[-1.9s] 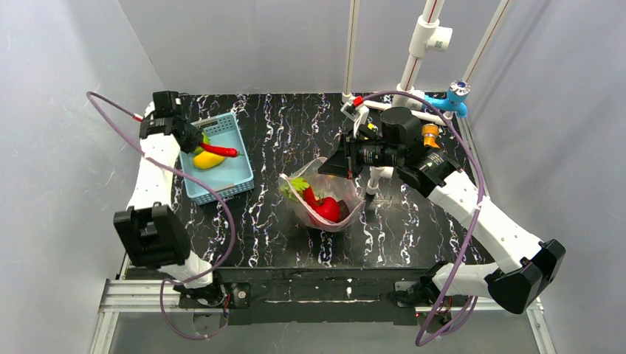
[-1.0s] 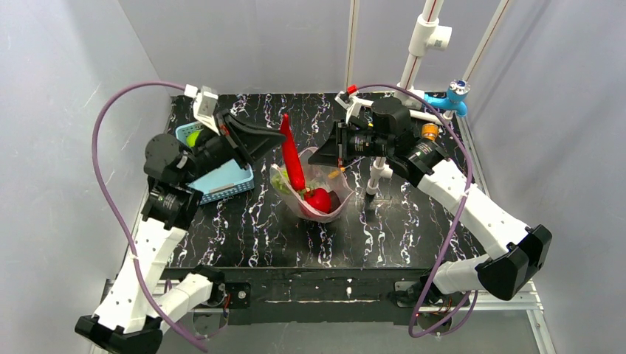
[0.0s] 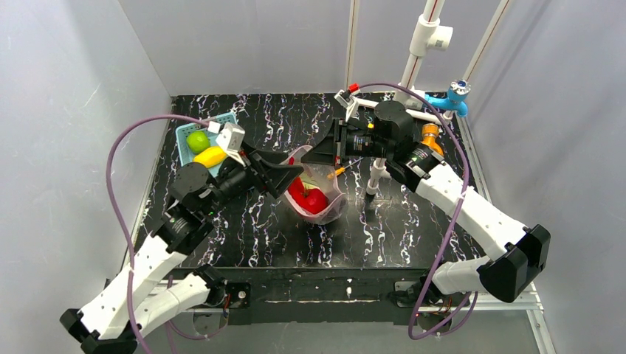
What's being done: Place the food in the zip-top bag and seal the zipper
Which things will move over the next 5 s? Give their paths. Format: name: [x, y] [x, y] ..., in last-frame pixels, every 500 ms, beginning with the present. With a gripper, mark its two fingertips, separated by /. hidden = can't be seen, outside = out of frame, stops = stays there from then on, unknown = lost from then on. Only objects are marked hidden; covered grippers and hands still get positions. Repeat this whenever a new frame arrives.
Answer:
yellow mango: [210, 157] hidden hidden [211, 157] [212, 157] [211, 158] [202, 163] [202, 163] [224, 135] [273, 140] [314, 170]
light blue plastic basket: [215, 158] [215, 158] [215, 158] [215, 158] [215, 158] [214, 159] [205, 165] stops
red tomato: [314, 200] [319, 203] [325, 205] stops
robot's left gripper: [288, 154]/[303, 166] [257, 155]/[278, 158] [222, 164]/[255, 159] [210, 172]/[238, 160] [203, 168]/[222, 148] [202, 173]/[211, 148] [203, 174]/[208, 151] [201, 173]/[206, 157] [217, 147]/[229, 135] [267, 143]/[274, 141] [317, 181]/[329, 190]
robot's right gripper: [302, 157]/[302, 157] [303, 160]/[303, 160] [315, 165]/[315, 165] stops

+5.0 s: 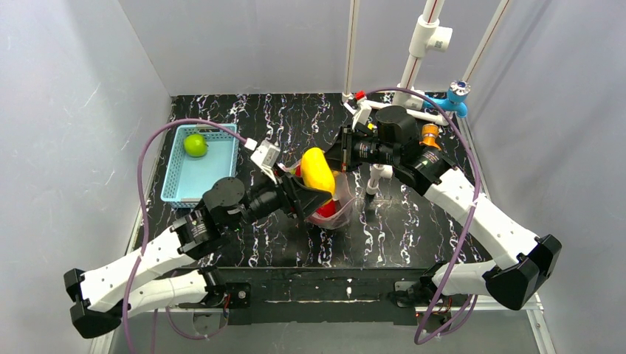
red chili pepper: [307, 194] [306, 193] [304, 194] [305, 195] [302, 196] [294, 196] [289, 198] [285, 200] [285, 198] hidden [283, 209]
yellow mango: [317, 172] [326, 201] [328, 203] [327, 206] [328, 212] [324, 221] [317, 225] [310, 228] [318, 221] hidden hidden
clear zip-top bag: [320, 193] [322, 193] [320, 193] [319, 194] [314, 197] [303, 202] [298, 204] [293, 206] stops
green celery stalk: hidden hidden hidden hidden hidden [286, 188] [285, 188] hidden [279, 188] hidden [271, 188]
red tomato: [326, 205] hidden hidden hidden [314, 209] [304, 212] [299, 215] hidden hidden hidden hidden
robot's left gripper: [317, 182]/[330, 191] [306, 178]/[331, 190] [287, 170]/[312, 182] [276, 194]/[294, 195] [297, 191]/[300, 191] [281, 182]/[282, 182] [279, 180]/[280, 180] [281, 180]/[282, 179] [272, 182]/[273, 182] stops
robot's right gripper: [316, 162]/[316, 162] [315, 162]/[315, 162] [315, 163]/[315, 163] [314, 164]/[314, 164] [313, 167]/[313, 167] [298, 194]/[305, 182] [289, 216]/[302, 185] [283, 218]/[299, 187] [284, 210]/[307, 183] [275, 213]/[298, 187] [292, 191]/[292, 191]

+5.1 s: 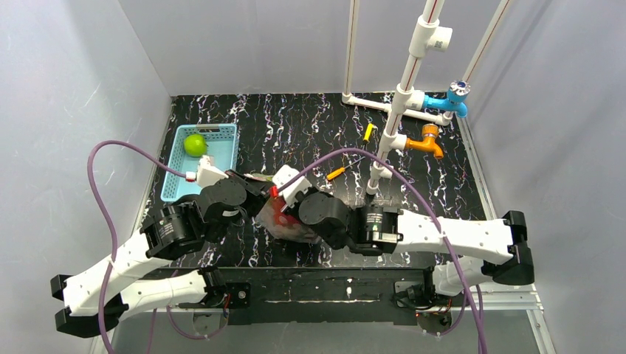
red chili pepper: [284, 208] [297, 199] [310, 196] [318, 200] [319, 203] [318, 207] stops
yellow mango: hidden [333, 201] [340, 201] [349, 201] [350, 201] [349, 206] stops
clear zip-top bag: [290, 208] [300, 202] [312, 200] [319, 203] [319, 204] [322, 206] stops
green celery stalk: [271, 189] [280, 190] [289, 192] [294, 196] [294, 200] stops
red tomato: hidden [313, 199] [319, 200] [327, 202] [328, 203] [327, 206] stops
orange-red carrot: hidden [290, 198] [296, 201] [303, 206] [304, 209] [303, 213] stops
dark purple fruit: hidden [317, 226] [323, 227] [331, 229] stops
robot's left gripper: [274, 185]/[275, 182] [255, 178]/[279, 181] [272, 162]/[294, 189] [293, 154]/[298, 183] [301, 171]/[301, 186] [307, 182]/[307, 183] stops
robot's right gripper: [294, 190]/[294, 190] [315, 175]/[315, 175] [324, 181]/[324, 181] [334, 184]/[334, 184] [333, 186]/[333, 186] [328, 188]/[334, 177] [295, 179]/[304, 161] [285, 169]/[290, 162] [285, 172]/[290, 164] [287, 173]/[290, 169] [293, 170]/[294, 169]

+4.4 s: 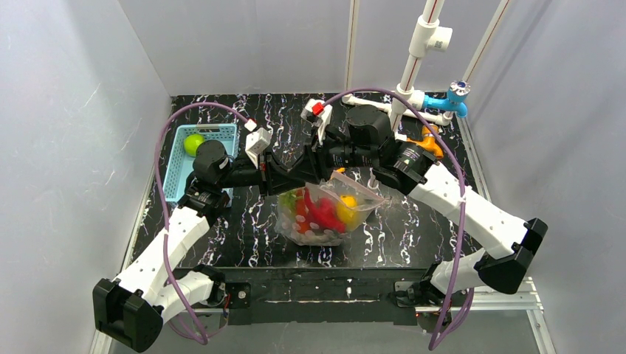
red chili pepper: [316, 210] [316, 209] [315, 208] [311, 205] [301, 200] [300, 199] [301, 194] [304, 191] [307, 200] [307, 205] [308, 200]
yellow mango: [347, 209] [348, 209] [348, 209] [345, 207] [335, 204] [333, 202] [333, 192] [333, 191] [336, 196] [337, 202] [338, 206]
clear zip-top bag: [324, 208] [323, 208] [323, 207] [320, 205] [312, 199] [310, 198] [306, 196] [305, 196] [311, 201] [314, 205] [318, 200]
green celery stalk: [293, 206] [294, 205] [295, 204] [293, 202] [285, 196] [284, 196] [283, 196] [284, 202] [286, 204] [287, 204] [294, 192]
red tomato: [326, 209] [326, 209] [326, 209] [324, 207] [315, 203] [314, 202] [313, 199] [313, 198] [317, 202] stops
orange-red carrot: [302, 215] [302, 214] [302, 214] [300, 212] [292, 207] [291, 206] [291, 204] [293, 208] [294, 211] [294, 212] [298, 204]
dark purple fruit: [329, 234] [329, 233] [329, 233] [328, 232] [322, 230] [321, 227] [323, 222] [326, 218] [327, 223] stops
robot's left gripper: [305, 182]/[305, 183] [305, 181]/[305, 182] [304, 180]/[304, 181] [298, 175]/[298, 176] [281, 163]/[282, 164] [279, 163]/[280, 164] [279, 161]/[279, 162] [282, 164]/[282, 165] [287, 175]/[287, 176] [288, 177]/[288, 179] [287, 172]/[288, 176]
robot's right gripper: [287, 174]/[291, 167] [289, 170]/[289, 169] [308, 173]/[309, 171] [342, 183]/[343, 182] [358, 186]/[359, 185] [360, 188]/[361, 186] [339, 187]/[354, 165] [320, 176]/[334, 154] [312, 169]/[324, 144] [310, 188]/[313, 173] [318, 187]/[318, 187]

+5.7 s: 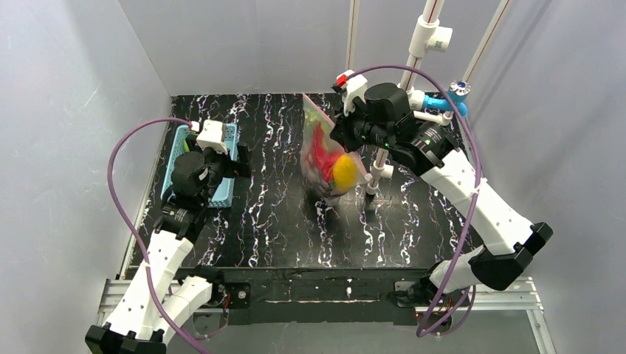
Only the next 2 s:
red chili pepper: [319, 155] [302, 180] [282, 206] [270, 222] [268, 225]
yellow mango: [344, 172] [329, 193] [305, 220] [285, 239] [286, 240]
clear zip-top bag: [330, 156] [318, 180] [301, 206] [288, 217] [288, 214]
green celery stalk: [313, 142] [299, 169] [289, 190] stops
red tomato: [332, 163] [320, 181] [305, 200] [293, 209] [291, 209]
orange-red carrot: [312, 159] hidden hidden [273, 206] [274, 205]
dark purple fruit: [330, 189] [336, 198] [332, 207] [320, 213] [321, 213]
robot's left gripper: [218, 144]/[251, 150] [208, 144]/[242, 147] [190, 145]/[226, 144] [191, 145]/[226, 145] [205, 148]/[240, 151]
robot's right gripper: [331, 134]/[331, 134] [321, 150]/[321, 150] [279, 191]/[284, 187] [270, 196]/[290, 181] [349, 163]/[380, 152]

